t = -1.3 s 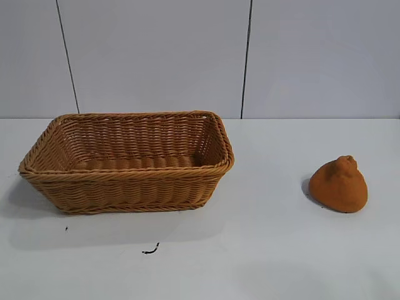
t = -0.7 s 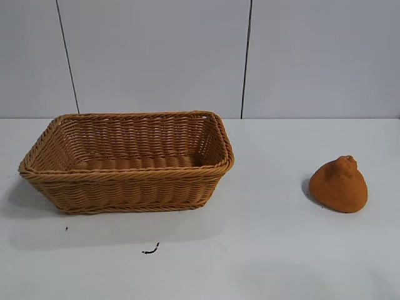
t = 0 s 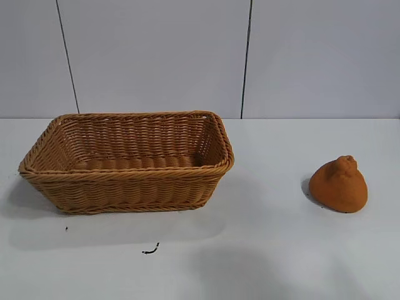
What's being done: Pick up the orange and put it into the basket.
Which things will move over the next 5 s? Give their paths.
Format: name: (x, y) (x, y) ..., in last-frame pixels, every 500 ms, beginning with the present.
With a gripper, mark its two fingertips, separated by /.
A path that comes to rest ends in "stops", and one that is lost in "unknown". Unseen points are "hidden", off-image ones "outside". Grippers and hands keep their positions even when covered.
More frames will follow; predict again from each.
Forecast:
orange fruit: (339, 186) (339, 186) (339, 186) (340, 183) (341, 147) (336, 70) (282, 83) (215, 120) (149, 156) (154, 164) (153, 164)
black robot gripper: outside (385, 64)/(399, 67) (352, 124)/(390, 130) (332, 174)/(376, 176) (341, 148)/(364, 139) (334, 70)/(359, 59) (278, 83)/(303, 73) (209, 120)/(235, 111) (140, 156)/(166, 149) (134, 100)/(191, 96) (225, 78)/(276, 76)

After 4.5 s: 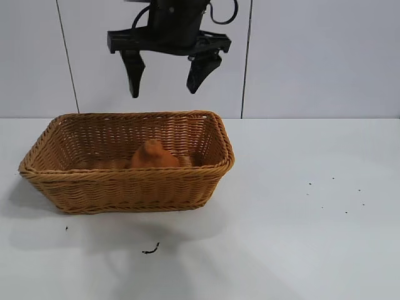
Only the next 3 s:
black robot gripper: (134, 97)/(192, 93) (227, 78)/(278, 76) (275, 81)/(333, 79) (323, 84)/(389, 82) outside outside outside

